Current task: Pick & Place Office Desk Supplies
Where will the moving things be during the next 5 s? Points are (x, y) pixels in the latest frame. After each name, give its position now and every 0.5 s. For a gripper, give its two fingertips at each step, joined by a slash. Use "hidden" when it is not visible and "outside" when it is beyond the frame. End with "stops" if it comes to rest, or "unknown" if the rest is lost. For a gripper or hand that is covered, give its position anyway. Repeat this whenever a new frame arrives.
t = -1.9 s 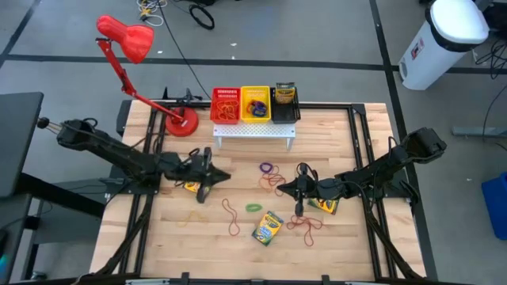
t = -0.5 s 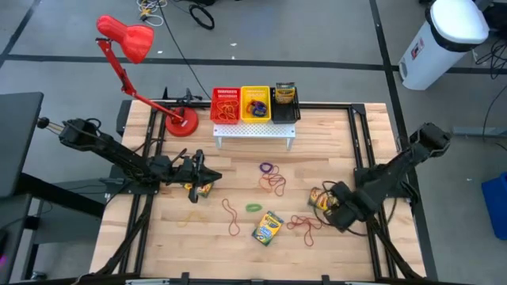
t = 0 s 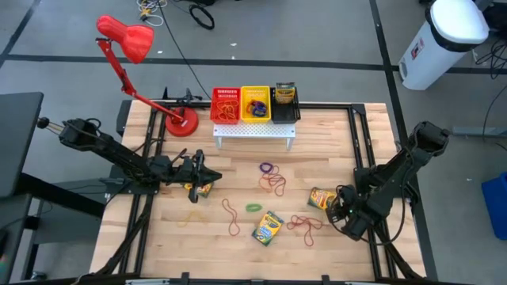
yellow crayon box: (322, 199) (321, 198) (318, 196) (318, 196) (313, 195) stops
robot's right gripper: (334, 210)/(342, 208) (332, 207)/(339, 205) (331, 202)/(331, 202) (327, 206)/(332, 205) (326, 201)/(326, 201) (325, 201)/(325, 201) (321, 191)/(321, 191) (329, 199)/(330, 198) (327, 198)/(331, 197) (325, 196)/(327, 196) (325, 196)/(325, 196)

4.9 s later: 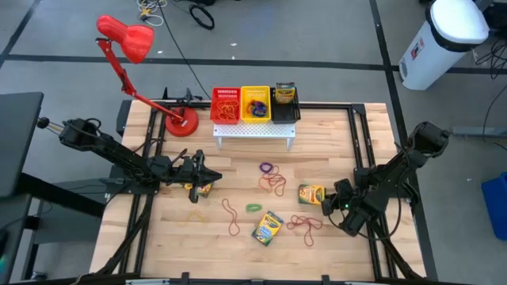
yellow crayon box: (311, 194) (306, 191) (301, 189) (301, 186) (299, 185) hidden hidden hidden (285, 100) stops
robot's right gripper: (325, 197)/(325, 196) (326, 192)/(326, 192) (310, 184)/(310, 184) (298, 186)/(299, 185) (291, 191)/(301, 181) (289, 192)/(300, 182) (285, 191)/(292, 185) (284, 189)/(288, 184) (287, 123)/(289, 116) (286, 99)/(286, 93) (282, 102)/(282, 96)

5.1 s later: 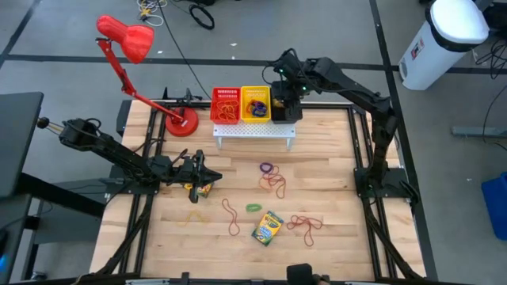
robot's right gripper: (284, 103)/(283, 97) (284, 104)/(284, 98) (284, 106)/(284, 100) (284, 106)/(284, 100) (285, 105)/(285, 99) (286, 104)/(286, 97) (286, 104)/(285, 96) (285, 101)/(286, 88) (291, 94)/(293, 80) (294, 121)/(294, 120) (289, 153)/(289, 152)

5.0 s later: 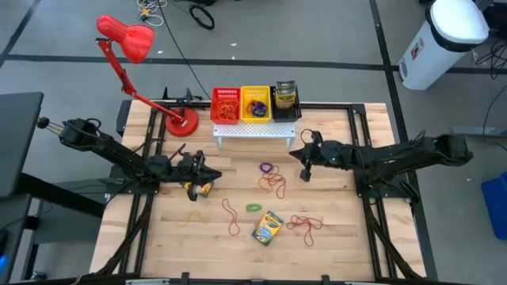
red rubber band: (275, 184) (275, 184) (275, 184) (275, 184) (275, 184) (274, 184) (261, 170) (237, 132) (226, 98) (228, 103) (228, 106)
robot's left gripper: (222, 173)/(222, 175) (229, 182)/(230, 183) (232, 184)/(233, 186) (236, 181)/(236, 184) (247, 171)/(248, 180) (262, 175)/(263, 185) (257, 171)/(257, 171) (239, 122)/(239, 122) (225, 86)/(225, 86) (227, 88)/(229, 89) (219, 95)/(224, 103)
robot's right gripper: (289, 153)/(289, 152) (285, 175)/(285, 173) (280, 184)/(282, 178) (279, 178)/(279, 178) (268, 177)/(268, 176) (264, 174)/(264, 174) (262, 176)/(262, 173) (263, 174)/(265, 166) (264, 173)/(264, 171) stops

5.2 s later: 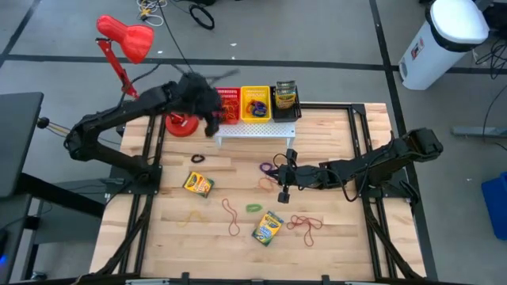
red rubber band: (231, 217) (231, 217) (231, 217) (231, 217) (231, 216) (231, 198) (229, 154) (228, 124) (228, 115) (229, 108) (227, 110)
robot's left gripper: (228, 114)/(230, 122) (237, 182)/(236, 183) (232, 197)/(231, 205) (235, 204)/(231, 215) (231, 206)/(229, 212) (230, 195)/(230, 196) (230, 157)/(230, 157) (221, 97)/(221, 98) (222, 96)/(222, 96) (226, 95)/(227, 100) (236, 128)/(236, 128)

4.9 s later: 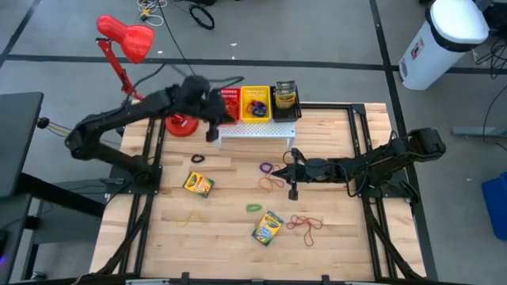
purple hair tie: (266, 167) (266, 167) (266, 167) hidden hidden hidden hidden hidden (263, 177) (265, 177) hidden
robot's left gripper: (235, 120)/(235, 121) (235, 160)/(235, 161) (233, 169)/(233, 169) stops
robot's right gripper: (272, 174)/(272, 174) (273, 172)/(273, 172) (274, 171)/(275, 169) (270, 174)/(270, 166) (270, 173)/(268, 168) (267, 171)/(266, 169) (267, 175)/(265, 169) (264, 172)/(264, 171) (260, 167)/(260, 166) (265, 185)/(264, 178) (265, 183)/(265, 177)

